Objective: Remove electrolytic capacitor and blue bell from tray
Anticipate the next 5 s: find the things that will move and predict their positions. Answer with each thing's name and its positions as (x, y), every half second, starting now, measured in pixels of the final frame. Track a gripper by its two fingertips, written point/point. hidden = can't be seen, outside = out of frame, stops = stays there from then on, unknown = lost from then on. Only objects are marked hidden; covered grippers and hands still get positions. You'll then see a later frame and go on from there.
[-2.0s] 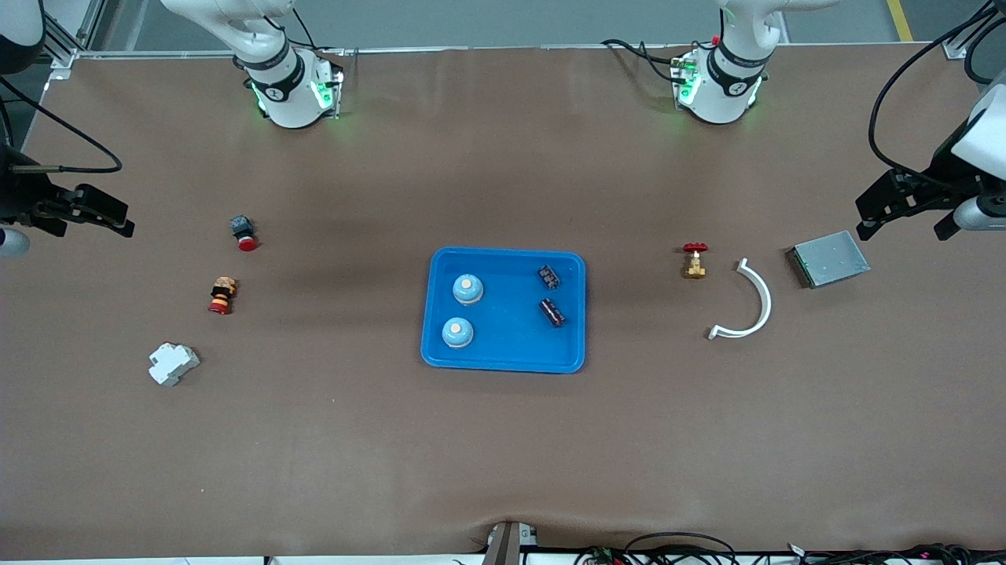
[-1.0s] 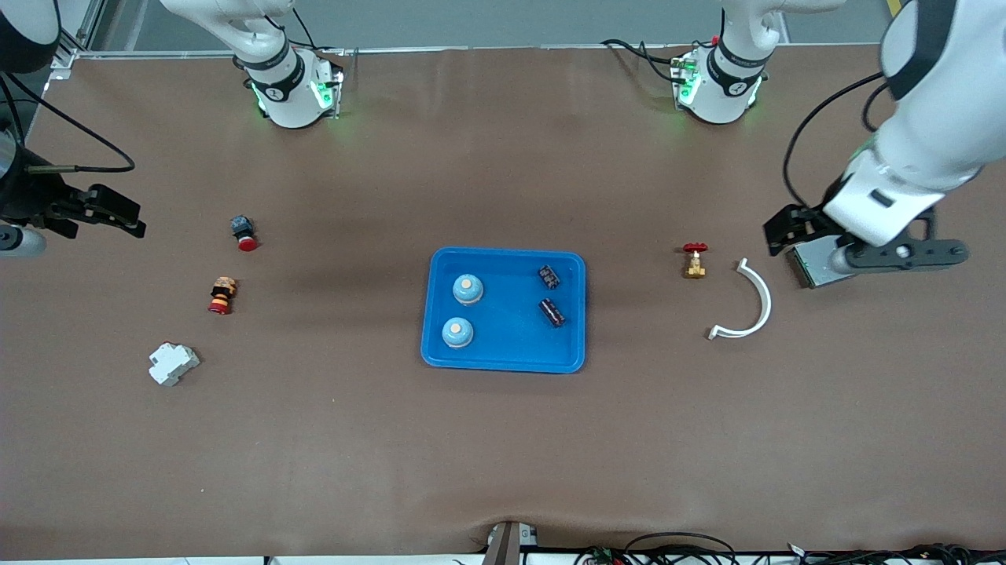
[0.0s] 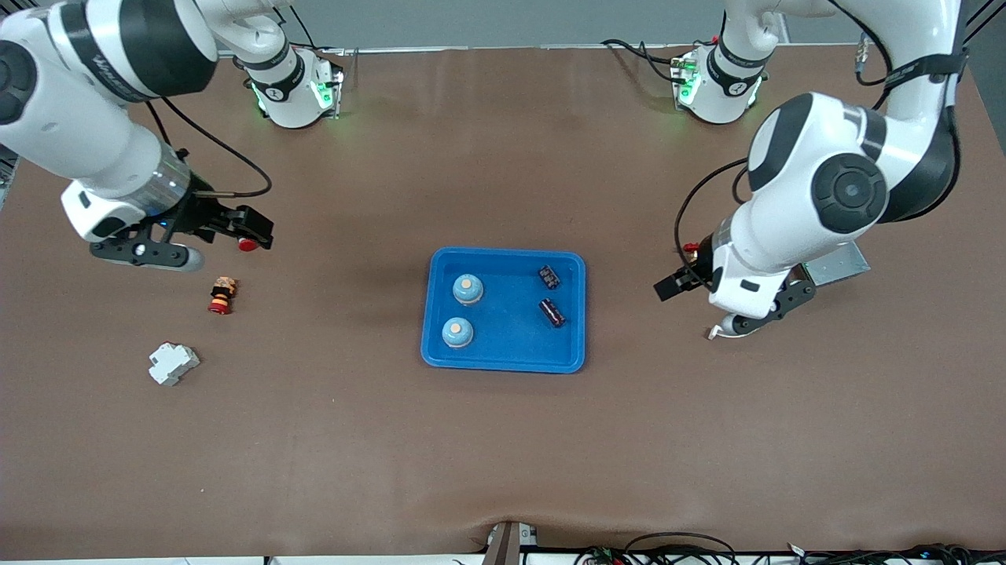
robot's left gripper: (663, 293)/(708, 269) (619, 310)/(658, 281) (585, 316)/(621, 286) (565, 319)/(598, 288) (551, 324)/(579, 292) (546, 326)/(571, 292) stops
robot's right gripper: (216, 238)/(269, 243) (281, 235)/(331, 242) (360, 222)/(405, 232) (405, 237)/(446, 248) (429, 249)/(468, 262) (438, 275)/(476, 289) (441, 281)/(478, 295) (446, 282)/(483, 295) stops

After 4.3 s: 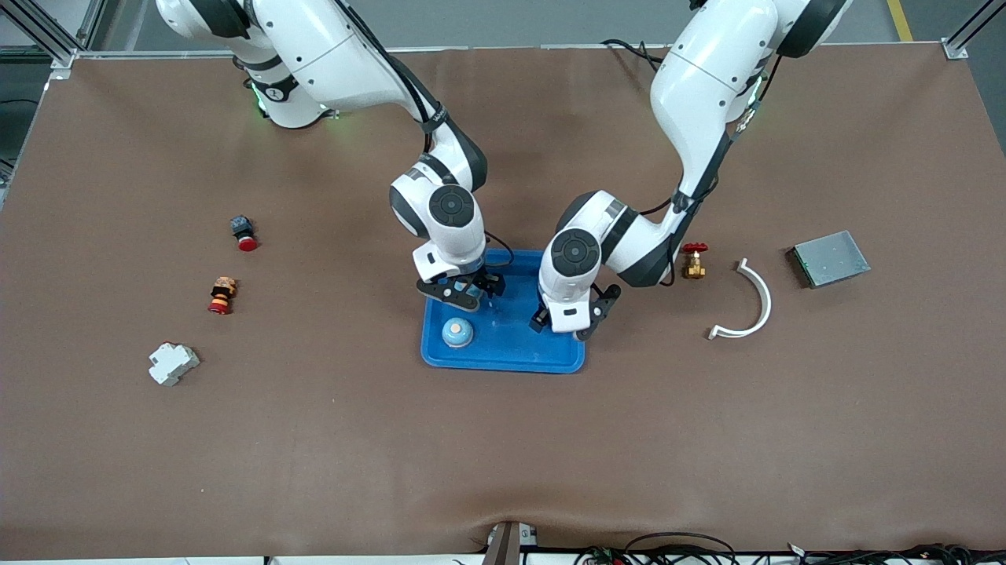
light blue bell: (467, 289) (467, 289) (467, 289) (467, 289) (467, 289) (462, 291) (425, 295) (388, 298) (341, 294) (291, 286) (280, 286)
robot's left gripper: (542, 322)/(565, 290) (540, 324)/(563, 293) (541, 323)/(561, 295) (547, 315)/(554, 305) (546, 319)/(553, 309) (588, 307)/(598, 297) (680, 309)/(695, 301) (775, 324)/(790, 318) (825, 339)/(842, 337) (801, 352)/(817, 350) (803, 356)/(818, 355)
robot's right gripper: (453, 280)/(489, 294) (451, 283)/(487, 296) (450, 284)/(487, 297) (456, 288)/(482, 297) (460, 290)/(486, 300) (455, 285)/(482, 296) (426, 288)/(455, 297) (384, 293)/(415, 300) (308, 294)/(341, 296) (274, 285)/(306, 283) (263, 286)/(293, 282)

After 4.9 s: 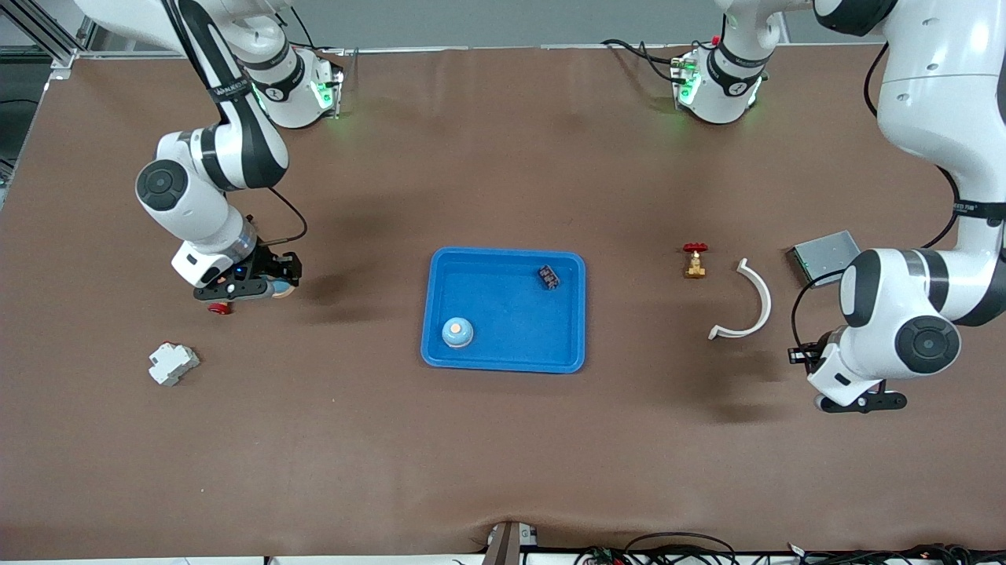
robot's left gripper: (803, 356)/(818, 355) (805, 350)/(819, 349) (800, 333)/(815, 332) (789, 326)/(804, 325) (790, 326)/(804, 325) (786, 328)/(800, 327) (780, 330)/(812, 328) (799, 328)/(847, 325) (786, 327)/(836, 318) (726, 324)/(770, 300) (667, 319)/(707, 288)
robot's right gripper: (264, 286)/(294, 282) (255, 285)/(284, 281) (264, 289)/(292, 286) (266, 288)/(293, 286) (269, 291)/(296, 288) (261, 291)/(300, 288) (261, 295)/(301, 291) (279, 293)/(319, 291) (329, 285)/(371, 289) (370, 286)/(412, 294) (412, 292)/(453, 304)

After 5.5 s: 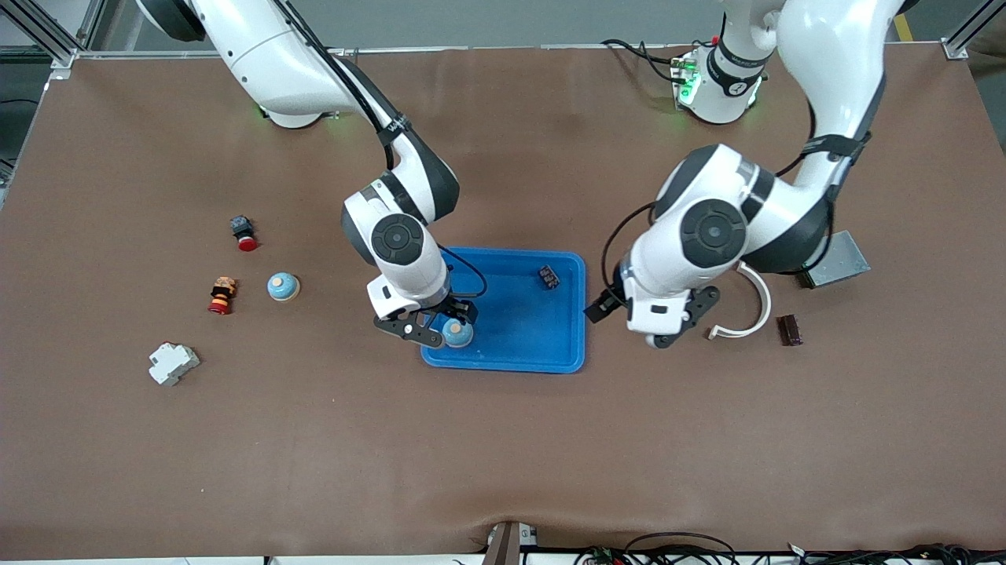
light blue bell: (457, 333) (457, 333) (457, 333) (457, 333) (457, 333) (457, 333) (456, 331) (455, 328) (409, 334) (351, 338) (299, 341)
robot's left gripper: (596, 310)/(632, 278) (554, 307)/(585, 272) (538, 312)/(563, 276) (536, 306)/(558, 272) (538, 299)/(560, 267) (534, 294)/(557, 263) (533, 294)/(556, 263) (534, 297)/(558, 267) (535, 297)/(557, 268) (541, 290)/(550, 279) (542, 297)/(550, 286)
robot's right gripper: (423, 307)/(463, 320) (426, 317)/(466, 331) (435, 322)/(473, 335) (441, 325)/(479, 339) (441, 327)/(479, 341) (447, 331)/(473, 341) (452, 328)/(477, 339) (445, 318)/(471, 330) (402, 323)/(432, 333) (341, 332)/(372, 337) (272, 342)/(302, 342)

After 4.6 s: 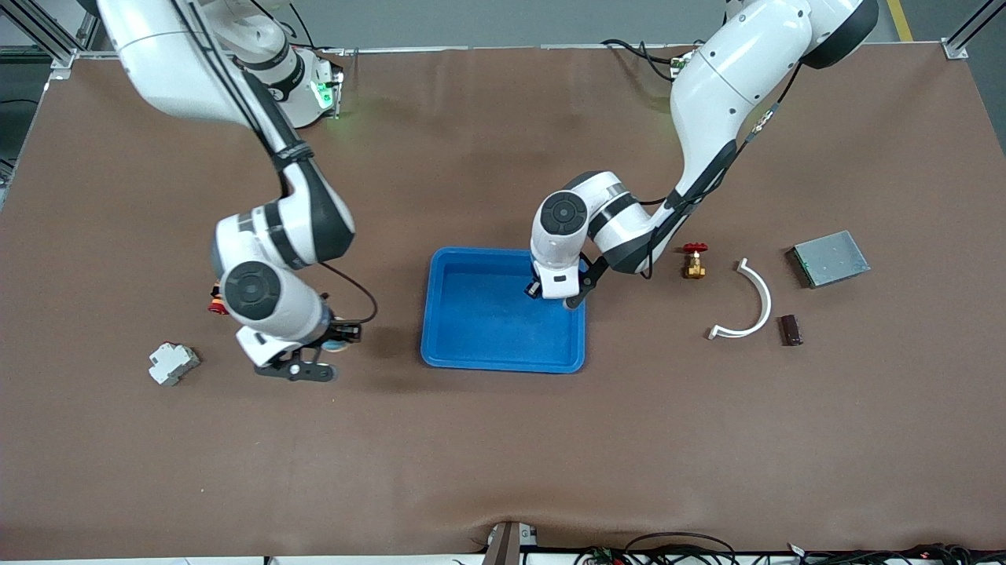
light blue bell: (332, 339) (286, 342) (248, 345) (256, 347) (262, 348) stops
robot's left gripper: (541, 290)/(550, 279) (545, 300)/(554, 289) (573, 306)/(583, 295) (632, 301)/(646, 291) (696, 290)/(713, 284) (712, 285)/(728, 281) (740, 289)/(757, 288) (728, 293)/(743, 292) (726, 295)/(742, 295) (729, 302)/(744, 302) (725, 305)/(739, 305)
robot's right gripper: (321, 334)/(352, 338) (257, 344)/(287, 342) (232, 347)/(261, 343) (241, 348)/(269, 344) (247, 351)/(275, 347) (250, 352)/(278, 348) (249, 352)/(278, 348) (238, 352)/(279, 346) (205, 333)/(251, 329) (174, 307)/(223, 302) (116, 282)/(174, 279)

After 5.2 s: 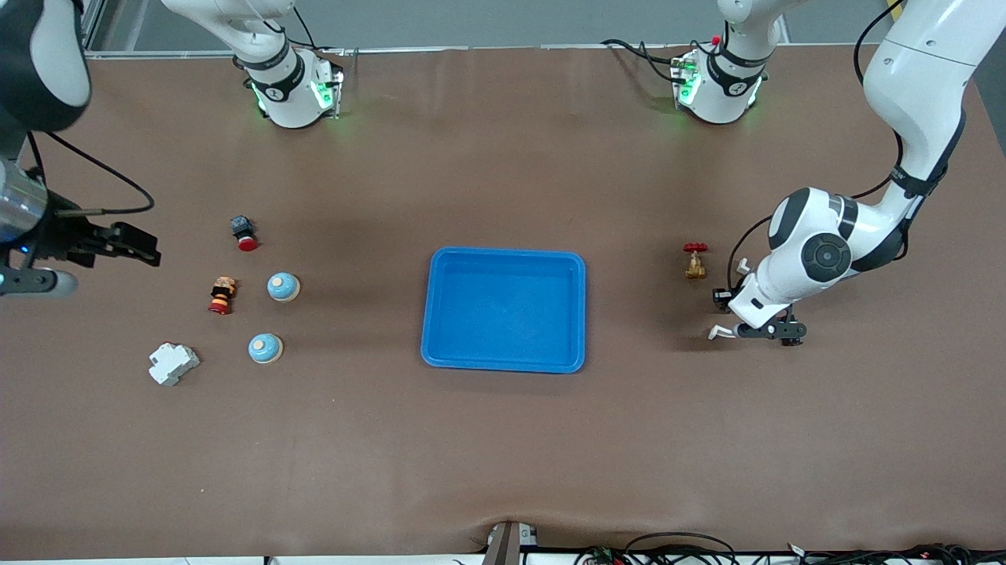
robot's left gripper: (723, 306)/(738, 305) (722, 308)/(749, 307) (747, 300)/(791, 295) (816, 282)/(867, 277) (943, 248)/(998, 244) (970, 209)/outside (936, 206)/outside (929, 209)/(1000, 205) (899, 242)/(969, 236) (882, 262)/(948, 257) (877, 253)/(946, 251)
robot's right gripper: (97, 262)/(157, 261) (87, 234)/(147, 234) (83, 226)/(142, 227) (79, 220)/(138, 221) (74, 222)/(135, 223) (54, 224)/(118, 226) (41, 221)/(106, 224) stops

